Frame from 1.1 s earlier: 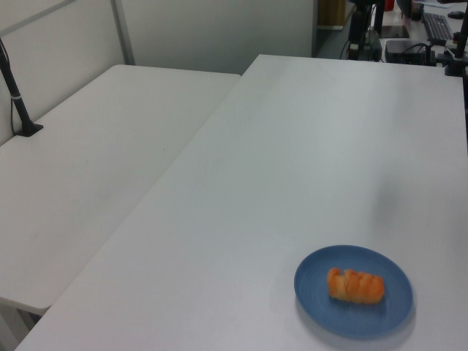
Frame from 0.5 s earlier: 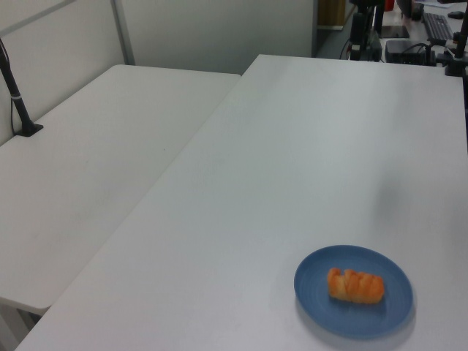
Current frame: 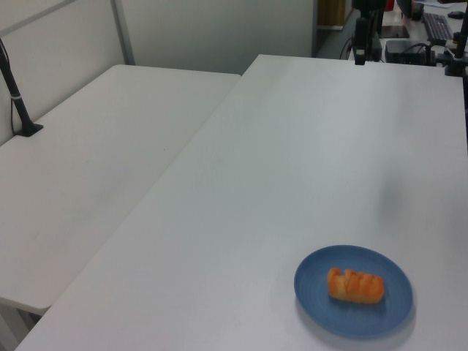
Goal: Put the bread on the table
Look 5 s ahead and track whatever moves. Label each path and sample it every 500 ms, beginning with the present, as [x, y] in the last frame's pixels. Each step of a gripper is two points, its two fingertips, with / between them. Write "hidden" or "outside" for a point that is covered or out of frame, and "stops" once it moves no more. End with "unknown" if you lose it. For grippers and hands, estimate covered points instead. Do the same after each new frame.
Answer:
golden bread roll: [355, 287] [355, 287] [355, 287] [355, 287] [355, 287] [355, 287] [355, 287] [355, 287] [349, 275] [324, 218] [300, 123]
gripper: [366, 56]/[360, 66] [362, 80]/[360, 94] [355, 133]/[360, 152] [345, 184]/[347, 208] [348, 221]/[348, 250] [347, 245]/[348, 276] [351, 264]/[354, 296] [354, 277]/[358, 302] [349, 277]/[351, 290] [324, 216]/[323, 227] [300, 117]/[298, 123]

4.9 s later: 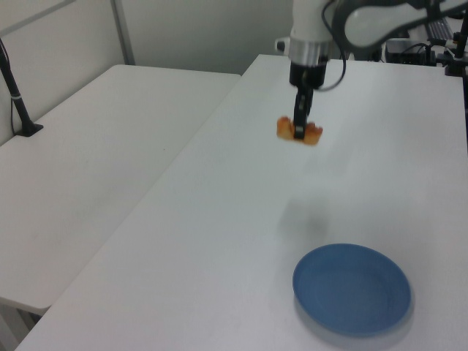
golden bread roll: [299, 132] [304, 85] [306, 69] [305, 76] [306, 88] [305, 92] stops
gripper: [300, 129]/[298, 135] [308, 84]/[307, 90] [307, 68]/[306, 75] [307, 77]/[305, 83] [308, 87]/[307, 95] [307, 88]/[305, 98] [306, 79]/[303, 96] [315, 35]/[307, 51] [350, 16]/[336, 25] [383, 19]/[368, 27] [377, 43]/[368, 53]

